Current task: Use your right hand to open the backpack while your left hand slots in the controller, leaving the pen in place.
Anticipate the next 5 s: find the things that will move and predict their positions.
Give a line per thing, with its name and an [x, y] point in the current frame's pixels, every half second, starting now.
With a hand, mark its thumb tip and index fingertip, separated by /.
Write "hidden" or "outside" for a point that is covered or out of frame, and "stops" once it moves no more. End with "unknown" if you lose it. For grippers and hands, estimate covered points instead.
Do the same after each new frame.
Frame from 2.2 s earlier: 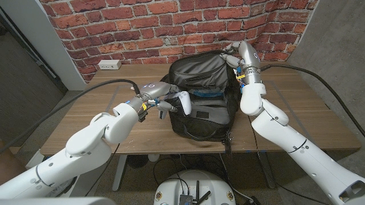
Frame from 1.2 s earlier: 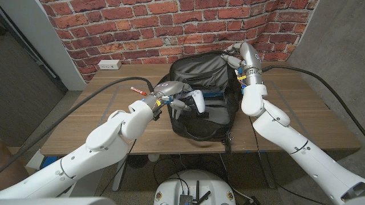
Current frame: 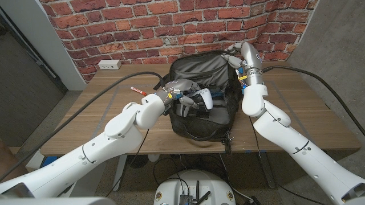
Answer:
white and black game controller: [198, 101] [201, 102] [200, 103] [201, 103] [201, 103] [202, 104] [202, 105] [204, 111] stops
left robot hand: [198, 107]/[201, 92] [200, 108]/[204, 92] [200, 109]/[204, 93] [200, 108]/[204, 93] [201, 108]/[206, 94] [201, 107]/[207, 94] [202, 106]/[209, 94] [205, 108]/[210, 93] [207, 109]/[211, 92] stops

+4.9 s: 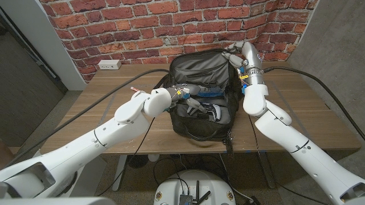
left robot hand: [206, 112]/[209, 91] [206, 112]/[209, 92] [202, 111]/[206, 93] [198, 108]/[202, 93] [192, 103]/[197, 91] [187, 97]/[191, 89] [181, 92]/[186, 86] [174, 91]/[179, 85] [168, 91]/[171, 84] [161, 90]/[165, 83] [156, 88]/[161, 80]
right robot hand: [222, 54]/[224, 49] [221, 54]/[224, 49] [221, 53]/[223, 48] [220, 53]/[223, 48] [222, 54]/[225, 49] [223, 54]/[226, 50] [225, 55]/[228, 51] [224, 57]/[227, 53] [224, 59]/[227, 54] [226, 60]/[229, 56] [226, 63]/[229, 58]

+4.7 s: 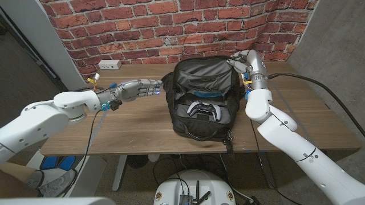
left robot hand: [159, 89]/[163, 82] [155, 87]/[160, 79] [152, 85]/[158, 76] [149, 84]/[155, 75] [144, 82]/[149, 74] [139, 80]/[142, 72] [136, 80]/[137, 72] stops
right robot hand: [227, 61]/[230, 56] [225, 64]/[228, 60] [224, 68]/[226, 63] [222, 72]/[224, 68] [222, 77]/[223, 72] [222, 82]/[223, 77] [222, 87]/[222, 83] [222, 94]/[222, 89] [222, 101]/[221, 96] [222, 107]/[220, 102] [223, 113]/[221, 106]

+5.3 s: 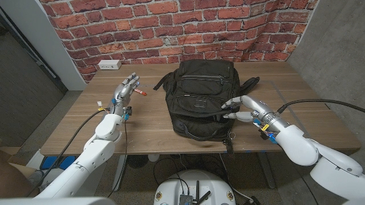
right robot hand: [224, 116]/[222, 107] [225, 119]/[222, 104] [227, 122]/[222, 100] [228, 121]/[224, 98] [230, 115]/[227, 95] [232, 107]/[232, 89] [234, 100]/[237, 83] [238, 92]/[242, 78] [242, 85]/[246, 73] [246, 77]/[250, 69] [251, 74]/[253, 68]

